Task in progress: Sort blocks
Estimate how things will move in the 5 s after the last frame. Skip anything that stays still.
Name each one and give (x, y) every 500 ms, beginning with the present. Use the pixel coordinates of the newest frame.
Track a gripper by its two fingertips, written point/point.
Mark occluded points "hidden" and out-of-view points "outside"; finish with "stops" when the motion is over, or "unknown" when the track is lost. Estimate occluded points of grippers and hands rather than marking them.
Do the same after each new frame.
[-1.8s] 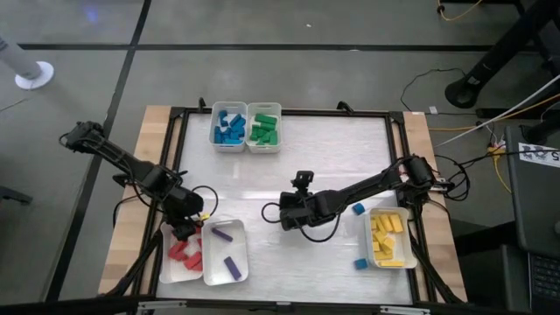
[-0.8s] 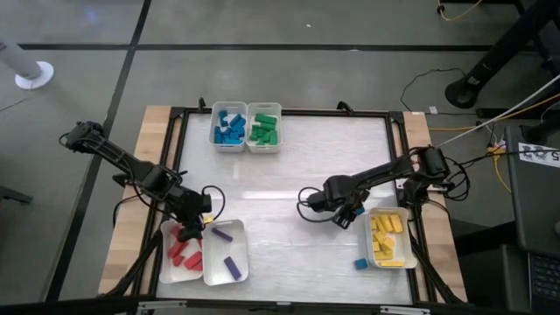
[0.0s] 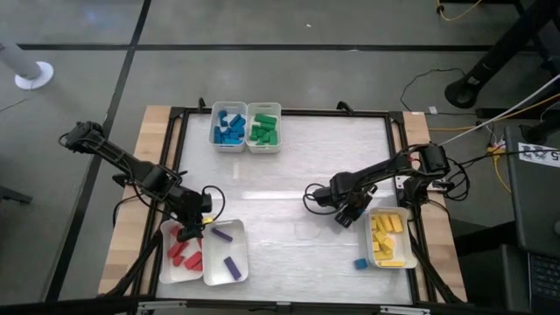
blue block: (358, 208) hidden (268, 199) (267, 191) (267, 186) (267, 186) hidden hidden hidden hidden hidden
robot's left gripper: (204, 228)/(203, 237) (208, 223)/(207, 233) (223, 207)/(225, 214) (240, 193)/(244, 196) (258, 183)/(263, 184) (265, 184)/(270, 186) (268, 182)/(272, 183) (269, 182)/(272, 183) (268, 183)/(271, 184) (267, 175)/(270, 176) (245, 139)/(249, 141)
robot's right gripper: (358, 216)/(364, 208) (351, 215)/(355, 210) (284, 211)/(286, 205) (264, 191)/(266, 184) (264, 189)/(266, 182) (264, 189)/(266, 182) (263, 189)/(265, 181) (263, 187)/(266, 178) (262, 192)/(266, 178) (274, 186)/(277, 171) (301, 208)/(302, 194)

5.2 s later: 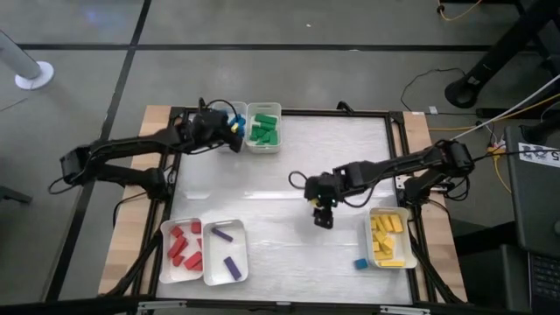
blue block: (361, 263) (361, 263) hidden hidden hidden hidden hidden (264, 186) (254, 178) (251, 175) (250, 174)
robot's left gripper: (237, 128)/(241, 130) (229, 119)/(235, 124) (227, 117)/(235, 123) (227, 118)/(235, 123) (227, 118)/(235, 123) (228, 119)/(236, 124) (227, 141)/(234, 145) (227, 164)/(230, 168) (237, 162)/(239, 168) (240, 163)/(242, 170) (246, 163)/(246, 170)
robot's right gripper: (312, 216)/(315, 202) (330, 244)/(331, 228) (346, 268)/(345, 251) (358, 272)/(357, 256) (361, 271)/(360, 256) (356, 264)/(356, 256) (314, 221)/(314, 214) (266, 190)/(266, 183) (253, 181)/(254, 173) (249, 176)/(250, 168) (248, 177)/(249, 168)

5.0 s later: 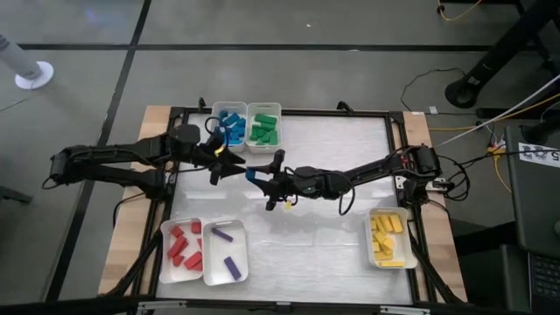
blue block: (250, 174) (249, 173) (249, 173) (248, 174) (247, 171) (239, 157) (231, 143) (226, 134) stops
robot's left gripper: (246, 163)/(246, 170) (246, 164)/(246, 171) (252, 173)/(252, 180) (255, 174)/(255, 177) (253, 173)/(254, 177) (240, 134)/(243, 137) (226, 118)/(234, 123) (204, 127)/(210, 135) (213, 153)/(212, 162) (222, 167)/(220, 178) (222, 169)/(221, 180)
robot's right gripper: (248, 177)/(249, 168) (247, 176)/(249, 168) (246, 178)/(247, 170) (246, 178)/(248, 169) (246, 180)/(248, 166) (288, 151)/(298, 142) (291, 160)/(299, 150) (312, 143)/(322, 132) (320, 169)/(321, 155) (335, 172)/(339, 159) (349, 175)/(352, 163)

